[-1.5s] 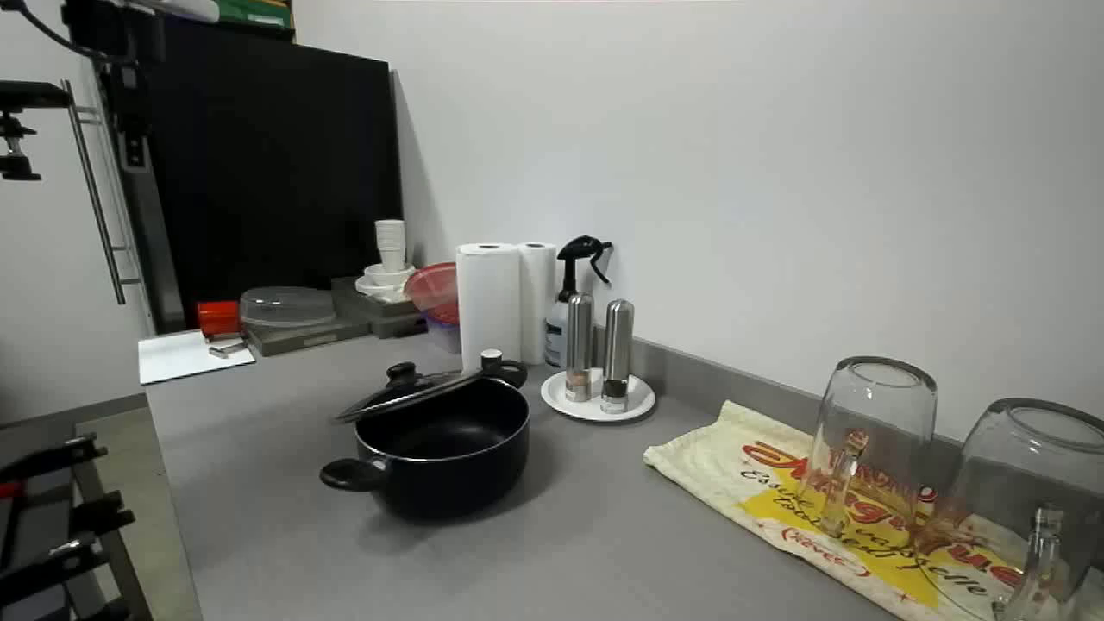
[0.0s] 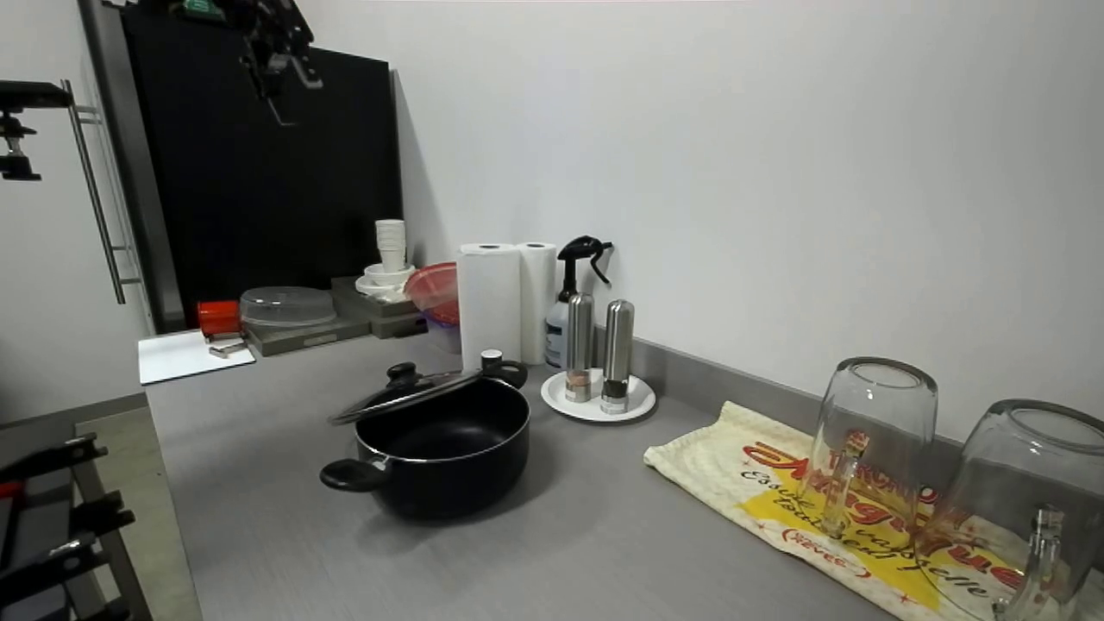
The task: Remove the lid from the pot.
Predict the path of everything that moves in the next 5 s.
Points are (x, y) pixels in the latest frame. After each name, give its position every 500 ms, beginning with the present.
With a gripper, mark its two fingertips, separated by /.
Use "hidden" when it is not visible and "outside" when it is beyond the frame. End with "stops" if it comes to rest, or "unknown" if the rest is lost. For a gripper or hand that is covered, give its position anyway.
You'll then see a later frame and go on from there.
gripper: (319, 87)/(296, 122) (366, 215)/(337, 241) (387, 249)/(359, 270) (407, 287)/(378, 303) (411, 316)/(381, 329) (407, 315)/(377, 328) (408, 338)/(378, 352) (410, 344)/(380, 359) (407, 354)/(376, 368) (416, 355)/(386, 369) (422, 350)/(392, 364)

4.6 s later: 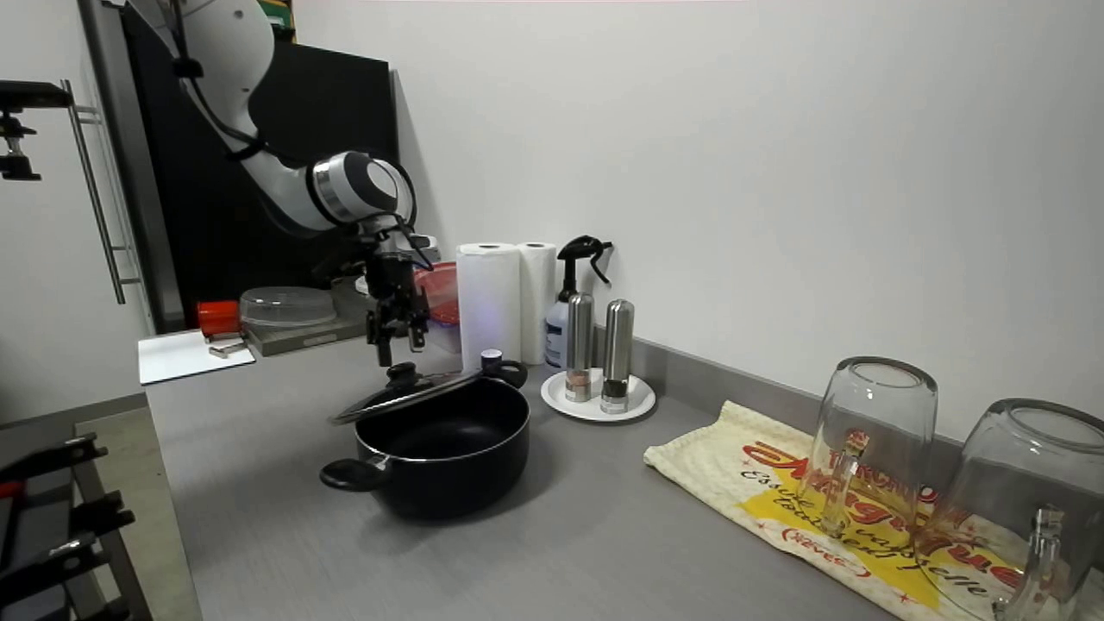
glass lid with black knob: (407, 393) (407, 393) (407, 393) (414, 379) (423, 363) (430, 328) (390, 328) (352, 344) (335, 370) (329, 381) (326, 381)
gripper: (419, 352)/(389, 366) (421, 353)/(391, 367) (416, 367)/(389, 379) (410, 374)/(394, 381) (416, 366)/(400, 372) (433, 308)/(418, 316) (393, 311)/(377, 316) (359, 329)/(341, 331) (346, 358)/(328, 358) (336, 369)/(317, 368) (338, 368)/(313, 366)

